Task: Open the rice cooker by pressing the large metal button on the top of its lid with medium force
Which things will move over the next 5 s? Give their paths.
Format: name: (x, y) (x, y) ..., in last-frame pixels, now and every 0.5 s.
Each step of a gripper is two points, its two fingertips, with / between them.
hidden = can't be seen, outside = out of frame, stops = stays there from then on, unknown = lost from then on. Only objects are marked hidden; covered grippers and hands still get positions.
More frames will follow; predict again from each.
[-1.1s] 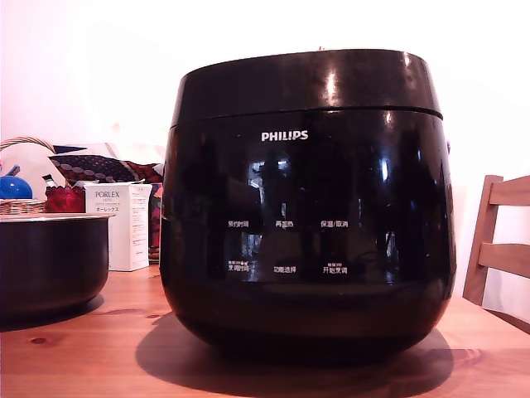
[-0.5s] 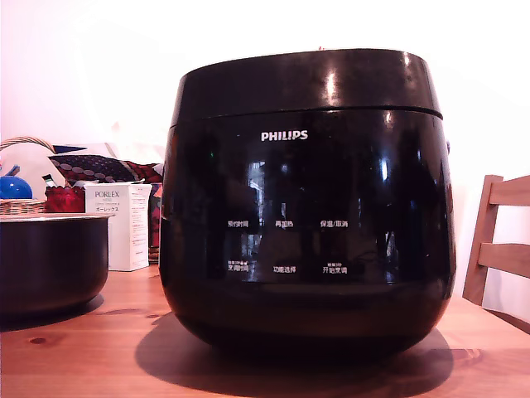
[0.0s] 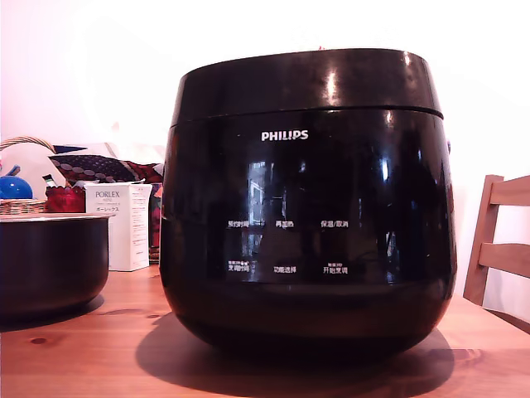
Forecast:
black rice cooker lid: (307, 84) (307, 84) (307, 84) (307, 84) (307, 84) (307, 84) (307, 84) (307, 84) (310, 75) (313, 64) (316, 54)
black robot gripper: outside outside outside (287, 46)/(282, 47) (297, 53)/(293, 54) (304, 60)/(300, 61) (305, 62)/(300, 63) (306, 62)/(302, 63) outside outside outside

